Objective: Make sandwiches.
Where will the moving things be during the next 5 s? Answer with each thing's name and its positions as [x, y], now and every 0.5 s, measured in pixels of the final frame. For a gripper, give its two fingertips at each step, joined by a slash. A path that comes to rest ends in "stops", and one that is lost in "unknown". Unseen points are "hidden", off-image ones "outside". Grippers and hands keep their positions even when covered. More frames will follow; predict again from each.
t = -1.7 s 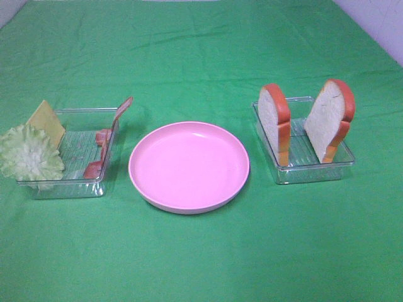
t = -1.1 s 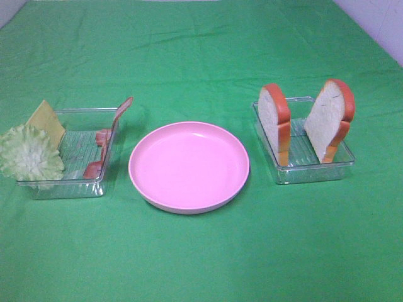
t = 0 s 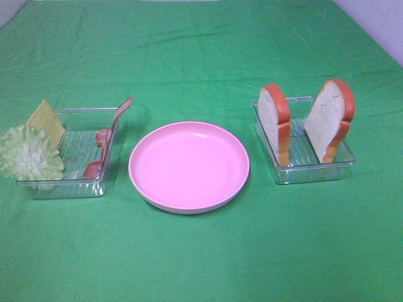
white bread slice: [275, 124] [275, 124] [275, 124] [275, 124] [275, 124] [275, 124] [274, 124] [273, 113] [273, 77] [218, 95] [174, 127]
right gripper: outside outside [378, 37]/[402, 45] [318, 38]/[366, 47] [268, 60]/[315, 64] [246, 91]/[291, 91] [254, 117]/[288, 113] [266, 108]/[286, 100] [269, 70]/[293, 61] [220, 84]/[246, 81] [179, 115]/[203, 121]

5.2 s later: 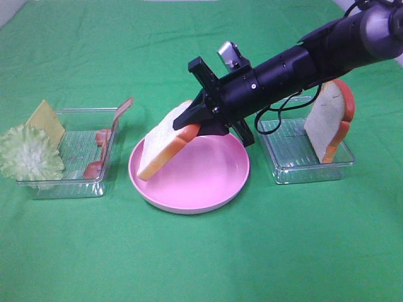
white bread slice: [169, 140] [171, 151] [181, 161] [187, 159] [190, 158] [193, 165] stops
right gripper: [174, 128]/[197, 135] [175, 139]/[198, 146] [174, 144]/[213, 162] [186, 145]/[222, 157] [193, 146]/[232, 142] [213, 116]/[254, 107] [252, 64]/[302, 54] [346, 106]/[402, 101] outside outside outside

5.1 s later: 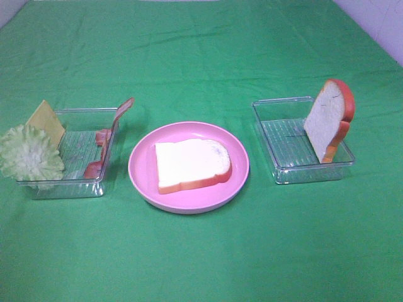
green lettuce leaf: [30, 155] [30, 155] [30, 155] [30, 155] [31, 155] [32, 155] [33, 155] [62, 112] [138, 61] [202, 77] [223, 131]
left gripper: outside outside outside outside [2, 155]/[23, 150] [7, 154]/[20, 151] [11, 154]/[17, 152] [51, 107]/[55, 102] [124, 54]/[127, 49] [189, 70]/[193, 65] [209, 130]/[213, 125]

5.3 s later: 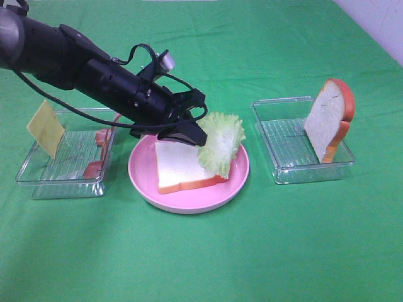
green lettuce leaf: [220, 143] [202, 149] [198, 153] [195, 156] stops
left gripper: [202, 145]/[206, 140] [181, 148]/[186, 144] [170, 143]/[190, 136] [159, 137]/[196, 127] [141, 88]/[182, 79] [104, 67]/[149, 63] [90, 85]/[135, 87] [95, 106]/[138, 109] [101, 113]/[136, 116] [108, 114]/[129, 116] [115, 112]/[125, 113]

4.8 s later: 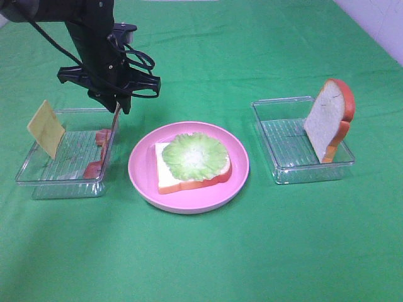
long bacon strip: [111, 121] [111, 121] [115, 101] [144, 94] [188, 102] [227, 117] [213, 148] [201, 151] [197, 155] [194, 156] [192, 157]
left gripper: [113, 113]/[127, 114] [118, 112]/[124, 112] [116, 87]/[120, 87] [141, 78]/[145, 78] [184, 87]/[188, 85] [222, 102]/[226, 99] [199, 128]/[203, 126] [181, 129]/[186, 128] [170, 121]/[182, 122] [151, 92]/[182, 97] [121, 75]/[166, 83]

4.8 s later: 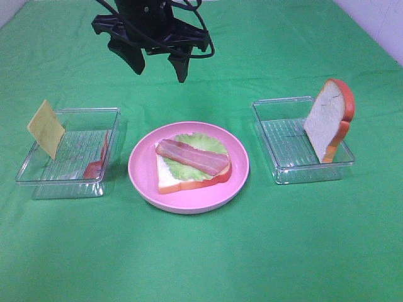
short bacon strip: [99, 159] [99, 159] [99, 159] [99, 159] [99, 159] [99, 159] [102, 156] [104, 154] [127, 143] [180, 121] [209, 123]
left gripper: [139, 74]/[182, 82] [94, 77]/[142, 83] [66, 121]/[117, 127] [62, 145]/[113, 150] [71, 152]/[119, 155] [73, 152]/[115, 155] [85, 147]/[113, 149] [98, 142]/[111, 143] [125, 129]/[130, 129] [175, 105]/[180, 104] [208, 105]/[213, 103]

